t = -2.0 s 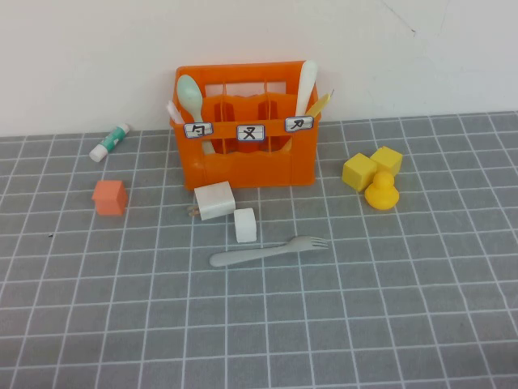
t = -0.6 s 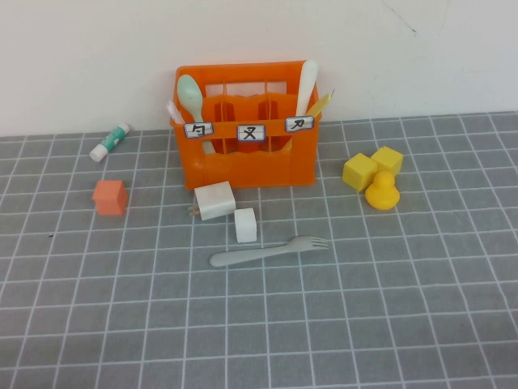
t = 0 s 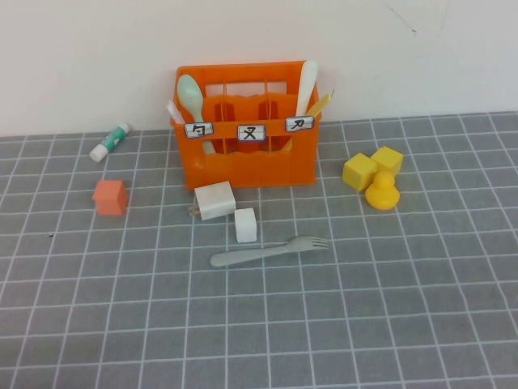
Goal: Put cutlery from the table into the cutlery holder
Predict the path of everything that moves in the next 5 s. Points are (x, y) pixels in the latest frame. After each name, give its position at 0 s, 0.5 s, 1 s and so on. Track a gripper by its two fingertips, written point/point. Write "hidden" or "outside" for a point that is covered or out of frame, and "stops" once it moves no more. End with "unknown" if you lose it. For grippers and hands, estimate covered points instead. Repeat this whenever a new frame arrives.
grey plastic fork: (270, 252) (270, 252) (270, 252) (270, 252) (270, 252) (271, 254) (274, 259) (283, 267) (281, 275) (280, 276) (251, 265)
robot's right gripper: outside outside (410, 184)/(410, 184) (308, 212)/(308, 212) (289, 250)/(287, 231) (283, 261)/(282, 242) (287, 267)/(286, 249) (296, 277)/(297, 263) (277, 285)/(276, 269) (271, 293)/(269, 267) (250, 273)/(250, 264)

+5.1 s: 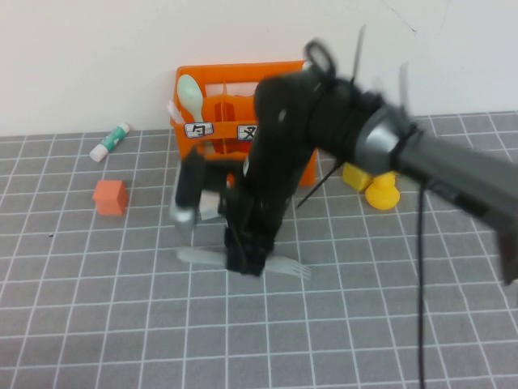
grey plastic fork: (244, 262) (232, 161) (232, 56) (251, 51) (254, 79) (257, 107) (259, 118) stops
robot's right gripper: (236, 264)/(236, 255) (220, 155)/(219, 146) (241, 47)/(246, 38) (240, 43)/(246, 35) (225, 63)/(230, 55) (220, 67)/(229, 56) (256, 26)/(257, 24) outside (413, 14)/(413, 14) outside outside

